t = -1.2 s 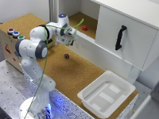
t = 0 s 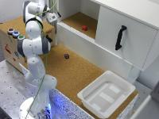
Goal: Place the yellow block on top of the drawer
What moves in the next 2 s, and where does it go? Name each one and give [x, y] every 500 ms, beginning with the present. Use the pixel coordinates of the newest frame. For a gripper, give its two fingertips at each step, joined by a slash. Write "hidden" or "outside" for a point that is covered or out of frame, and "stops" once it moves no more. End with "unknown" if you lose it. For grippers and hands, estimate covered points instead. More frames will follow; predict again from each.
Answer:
gripper: [41, 23]/[38, 24] [37, 25]/[35, 26] [37, 25]/[34, 27] [37, 21]/[31, 24] [39, 19]/[32, 22]

